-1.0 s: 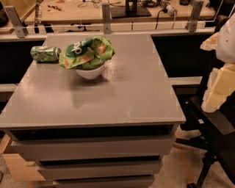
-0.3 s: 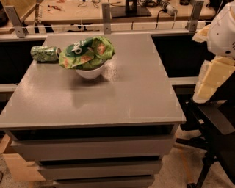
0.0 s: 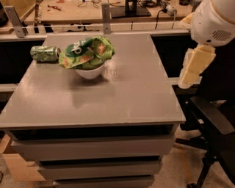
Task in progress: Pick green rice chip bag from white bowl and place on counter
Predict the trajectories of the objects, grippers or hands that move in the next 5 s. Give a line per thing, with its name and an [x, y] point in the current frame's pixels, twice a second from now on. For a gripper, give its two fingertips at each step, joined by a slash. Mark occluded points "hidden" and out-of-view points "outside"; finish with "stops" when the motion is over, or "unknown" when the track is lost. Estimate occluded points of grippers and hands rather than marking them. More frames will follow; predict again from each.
robot gripper: [183, 86]/[181, 23] [161, 77]/[155, 21] [139, 72]/[128, 18] [128, 69]/[113, 16] [122, 66]/[109, 16] [113, 63]/[101, 16] [106, 62]/[94, 18] [100, 62]/[87, 19] [97, 63]/[82, 23] [92, 60]/[83, 34] [90, 54]/[87, 46]

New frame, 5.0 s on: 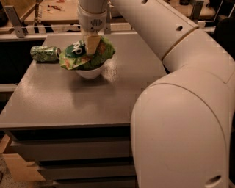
green rice chip bag: [87, 54] [92, 50] [96, 45] [101, 45] [109, 52] [114, 65] [117, 80] [119, 90] [117, 94] stops
robot gripper: [90, 54]/[87, 46] [94, 49]/[91, 41] [98, 44]/[95, 36] [103, 42]/[101, 34] [111, 48]/[108, 40] [116, 62]/[114, 53] [120, 77]/[118, 67] [122, 87]/[120, 78] [121, 91]/[119, 81] [120, 90]/[118, 80] [124, 94]/[118, 70]

